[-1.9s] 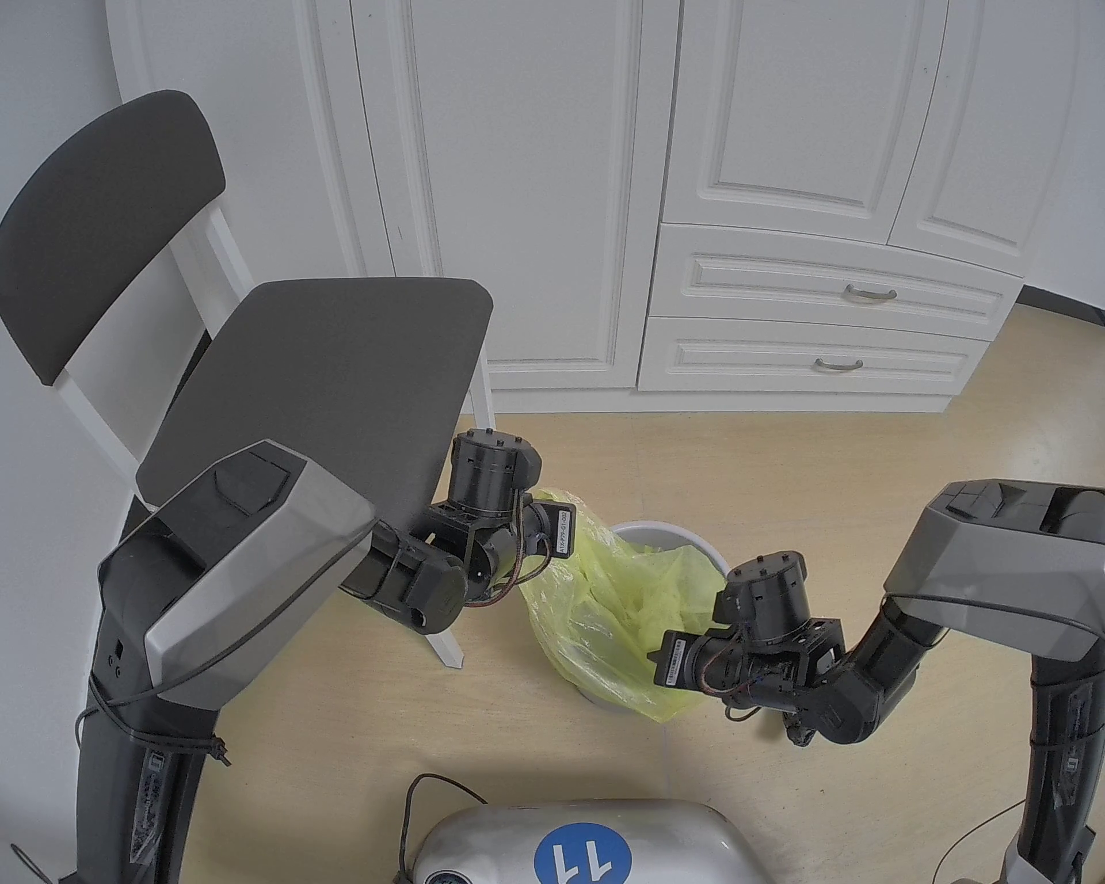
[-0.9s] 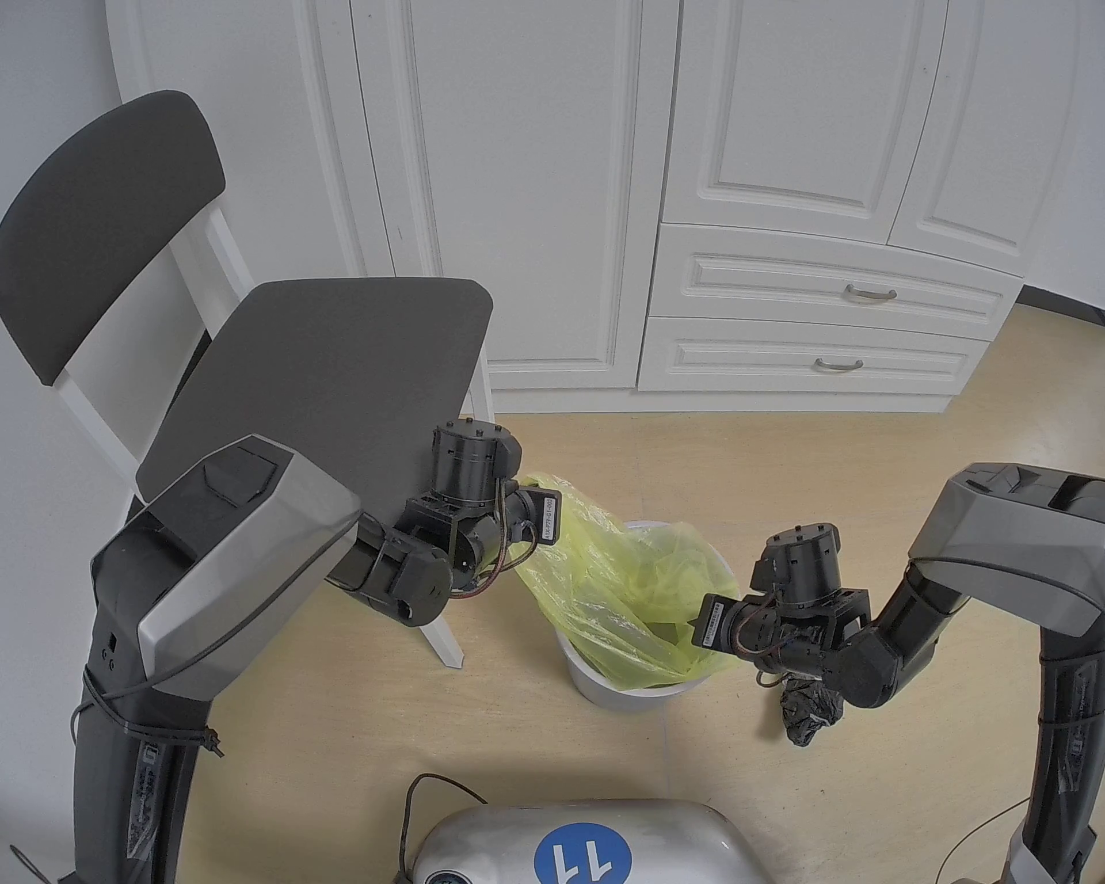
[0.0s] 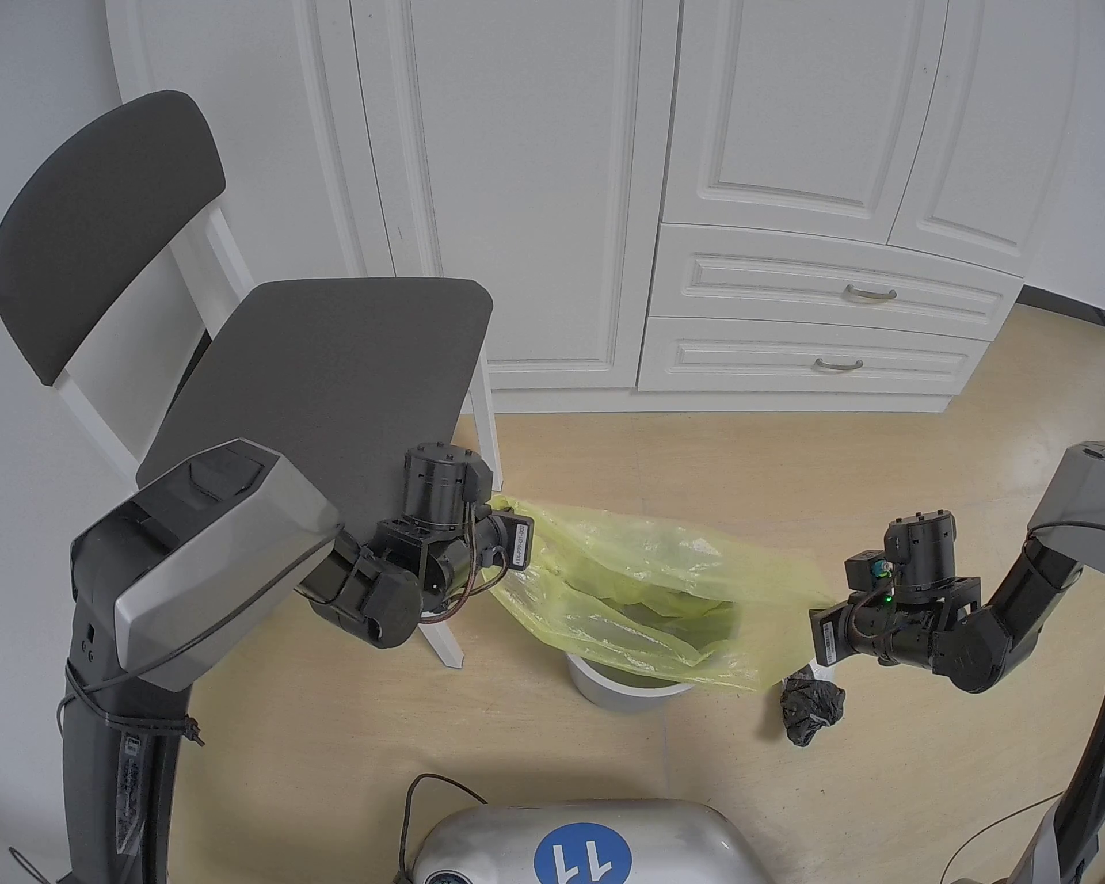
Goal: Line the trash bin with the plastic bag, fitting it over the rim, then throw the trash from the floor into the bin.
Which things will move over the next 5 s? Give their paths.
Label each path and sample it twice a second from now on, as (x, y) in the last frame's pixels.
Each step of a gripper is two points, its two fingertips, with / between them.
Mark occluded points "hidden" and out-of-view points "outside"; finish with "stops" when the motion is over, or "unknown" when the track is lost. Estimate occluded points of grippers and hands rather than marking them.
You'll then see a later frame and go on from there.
yellow plastic bag: (653, 597) (660, 630) (658, 654) (658, 661) (655, 658) (651, 658) (646, 660) stops
robot's left gripper: (505, 512)/(509, 513) (490, 560)/(494, 562) (497, 597)/(501, 599) (508, 608)/(512, 610) (514, 604)/(517, 607) (519, 572)/(524, 574) (516, 577)/(520, 580) (521, 557)/(525, 559) (516, 567)/(520, 569) (482, 560)/(541, 595) (465, 559)/(538, 602)
robot's right gripper: (814, 614)/(817, 612) (831, 652)/(834, 649) (823, 687)/(826, 684) (824, 710)/(827, 707) (808, 723)/(811, 720) (789, 725)/(792, 723) (786, 729)/(789, 727) (776, 730)/(779, 727) (775, 731)/(778, 728) (749, 757)/(807, 704) (762, 747)/(820, 692)

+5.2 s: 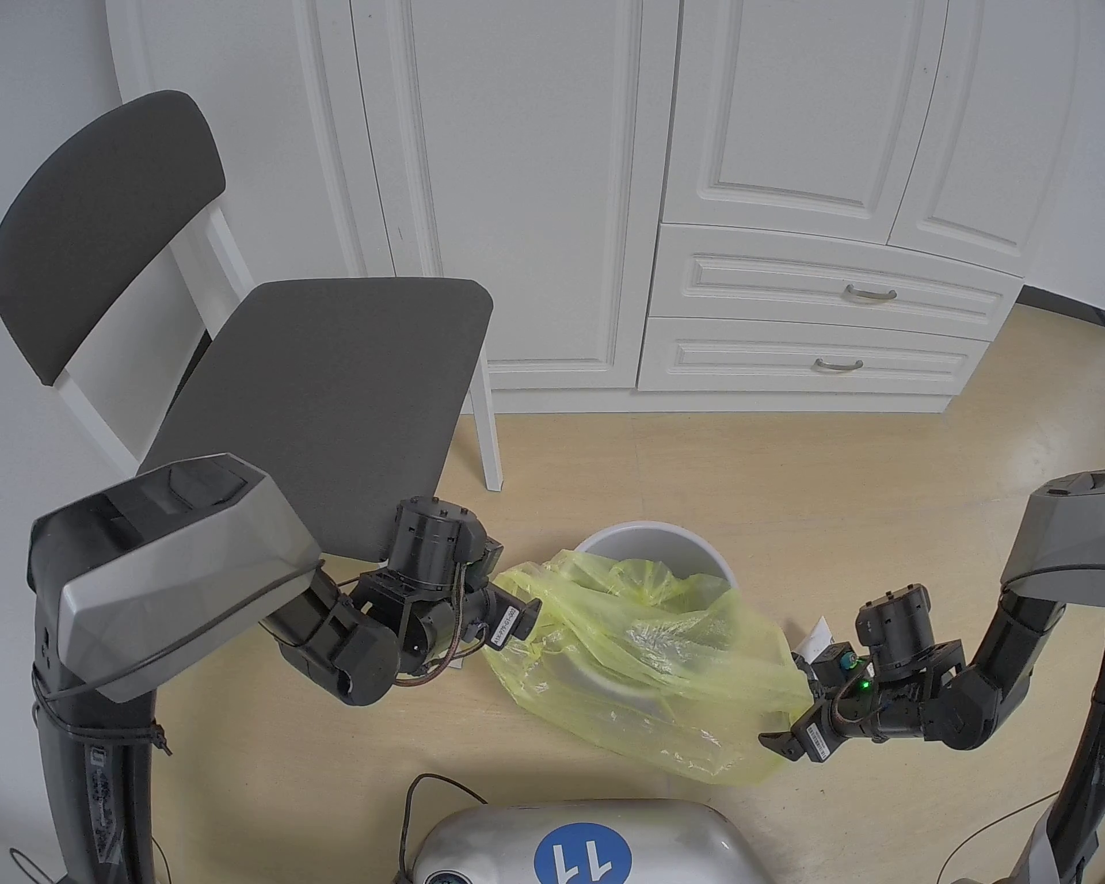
yellow plastic bag: (647, 665) (644, 666) (641, 666) (639, 666) (638, 666) (637, 666) (637, 666) (637, 667) (637, 668) (628, 663) (639, 628)
robot's left gripper: (461, 557)/(536, 603) (453, 536)/(536, 586) (437, 536)/(530, 586) (406, 524)/(508, 567) (386, 542)/(493, 577) (361, 548)/(463, 580) (336, 546)/(434, 575) (333, 547)/(432, 575) (326, 542)/(422, 569) (322, 537)/(418, 563) (320, 531)/(416, 556)
robot's right gripper: (765, 737)/(823, 682) (777, 711)/(837, 653) (790, 689)/(852, 628) (819, 649)/(884, 594) (847, 593)/(914, 561) (765, 582)/(839, 539) (681, 689)/(745, 621) (692, 727)/(749, 659) (697, 708)/(731, 671) (702, 637)/(705, 635) (696, 547)/(700, 545)

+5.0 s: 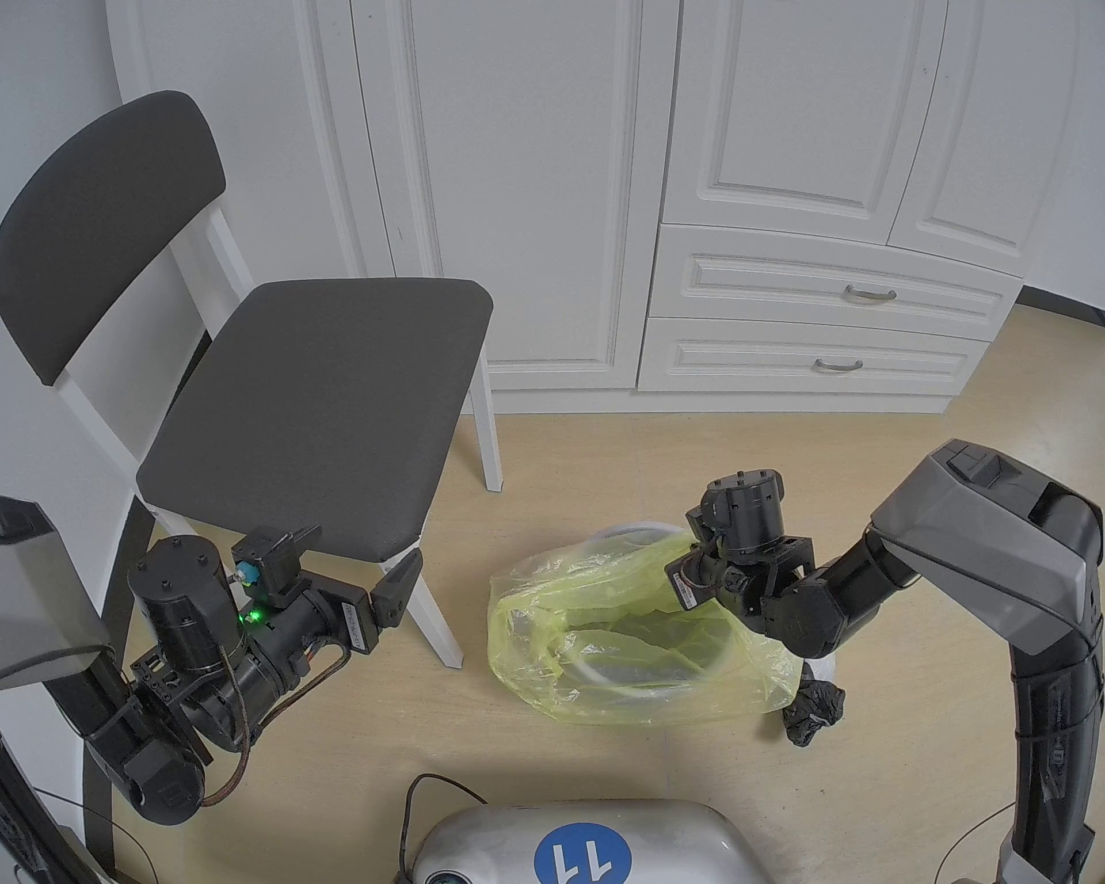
yellow plastic bag: (639, 628) (629, 646) (627, 653) (638, 643) (647, 631) (657, 619) (665, 617) (671, 620) stops
robot's left gripper: (320, 531)/(416, 556) (317, 527)/(413, 550) (316, 528)/(411, 550) (315, 529)/(409, 551) (316, 530)/(410, 552) (317, 531)/(411, 553) (321, 536)/(414, 560) (375, 542)/(472, 586) (544, 569)/(642, 637) (617, 583)/(705, 644) (592, 580)/(662, 635)
robot's right gripper: (696, 547)/(700, 545) (632, 598)/(635, 597) (619, 598)/(622, 597) (652, 606)/(656, 605) (668, 532)/(672, 532) (686, 482)/(690, 483) (684, 472)/(692, 473) (655, 490)/(729, 500) (663, 480)/(738, 494) (693, 513)/(769, 510) (718, 527)/(792, 515)

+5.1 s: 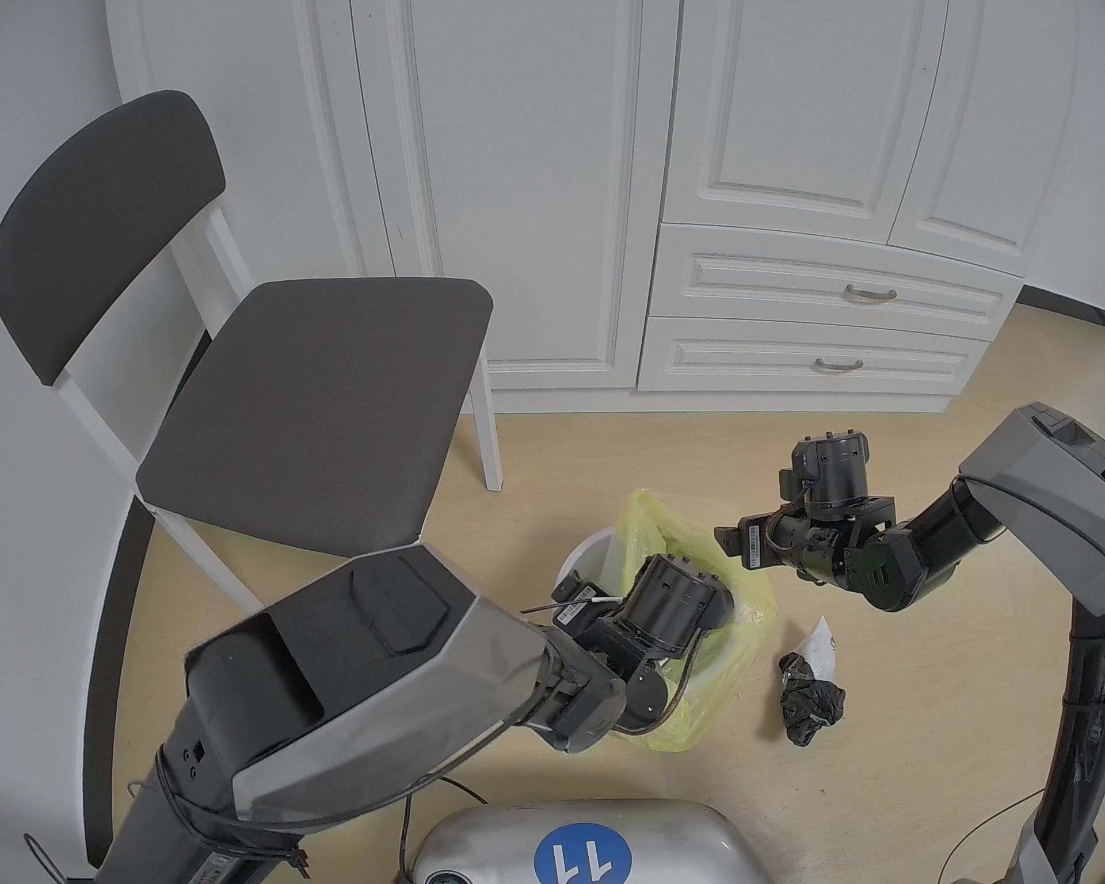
yellow plastic bag: (675, 622) (662, 604) (657, 599) (650, 593) (642, 586) stops
robot's left gripper: (576, 577)/(645, 630) (496, 541)/(574, 576) (493, 540)/(577, 561) (460, 522)/(541, 537) (449, 508)/(528, 530) (456, 499)/(536, 521) (472, 504)/(549, 534) (460, 502)/(536, 529) (465, 479)/(541, 499) (457, 490)/(528, 505) (450, 502)/(519, 513)
robot's right gripper: (721, 532)/(794, 519) (712, 578)/(780, 549) (707, 560)/(777, 536) (711, 517)/(780, 509) (715, 519)/(782, 512) (714, 531)/(780, 524) (706, 539)/(771, 536) (706, 526)/(769, 533) (705, 535)/(768, 540) (710, 514)/(769, 528) (711, 528)/(769, 546)

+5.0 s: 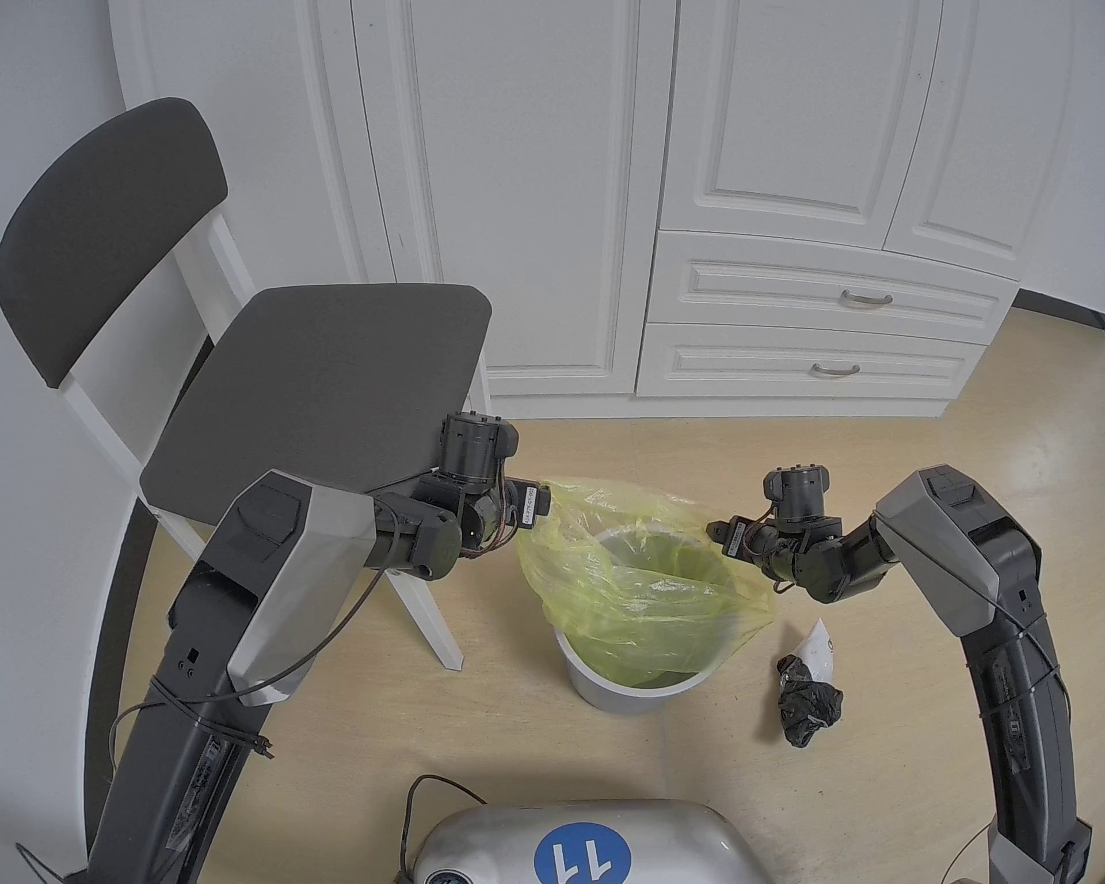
yellow plastic bag: (644, 582) (646, 572) (647, 580) (645, 591) (640, 598) (636, 599) (631, 599) (627, 609) (631, 614) (637, 618) (642, 622)
gray and white chair: (269, 373) (233, 390) stops
robot's left gripper: (450, 502)/(519, 513) (458, 446)/(534, 461) (487, 447)/(566, 472) (461, 472)/(526, 509) (448, 498)/(509, 535) (444, 471)/(510, 515) (438, 470)/(509, 516) (422, 468)/(512, 519) (436, 495)/(528, 550) (536, 545)/(612, 602) (502, 597)/(565, 652)
robot's right gripper: (711, 528)/(769, 546) (712, 523)/(770, 541) (709, 526)/(768, 543) (712, 529)/(770, 545) (718, 549)/(778, 562) (727, 541)/(792, 544) (667, 578)/(738, 569) (669, 706)/(731, 657) (646, 732)/(708, 680) (708, 638)/(772, 596) (738, 602)/(798, 576)

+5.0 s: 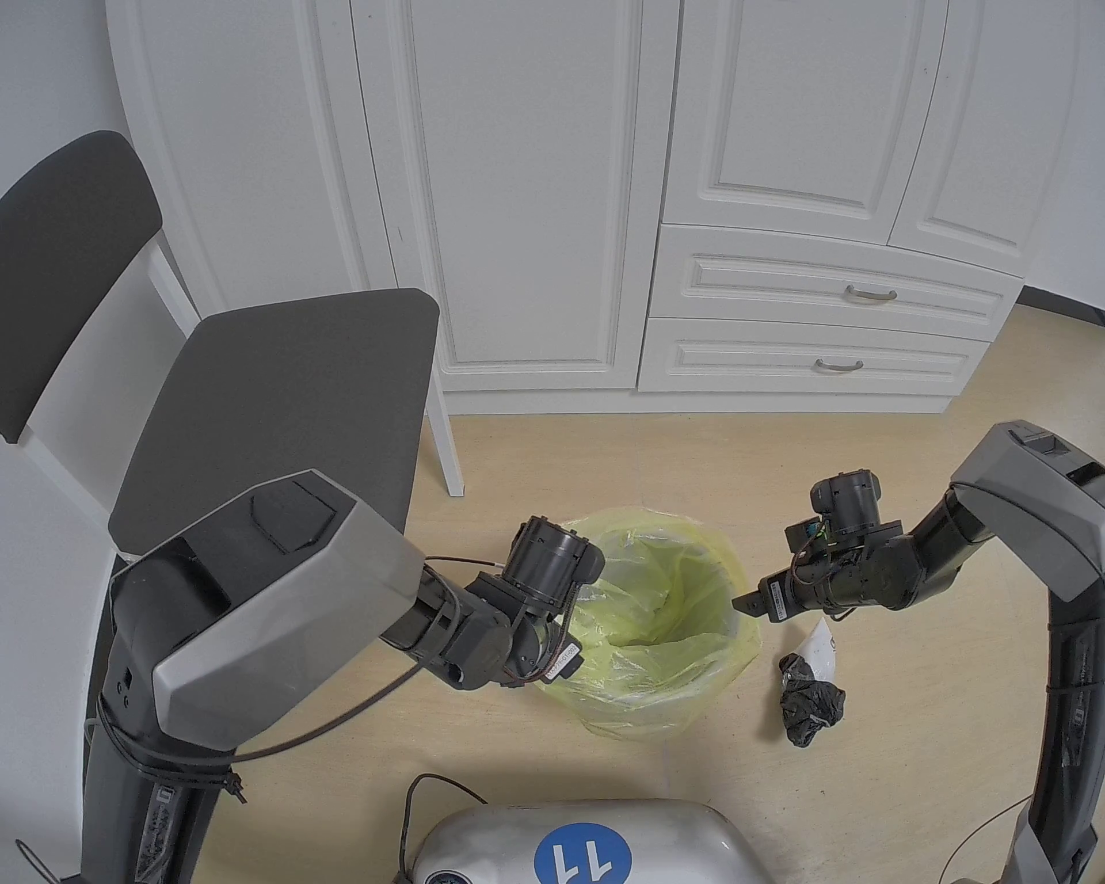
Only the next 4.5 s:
robot's left gripper: (502, 597)/(565, 652) (476, 613)/(537, 665) (494, 588)/(555, 635) (491, 585)/(553, 629) (476, 594)/(540, 640) (467, 601)/(530, 645) (449, 606)/(511, 648) (452, 596)/(520, 641) (443, 589)/(517, 638) (442, 584)/(518, 633)
robot's right gripper: (738, 602)/(798, 576) (737, 622)/(796, 600) (739, 613)/(799, 592) (751, 596)/(812, 577) (760, 637)/(816, 606) (752, 647)/(809, 622) (763, 652)/(821, 625) (764, 628)/(821, 594) (696, 605)/(700, 604) (676, 642)/(679, 641)

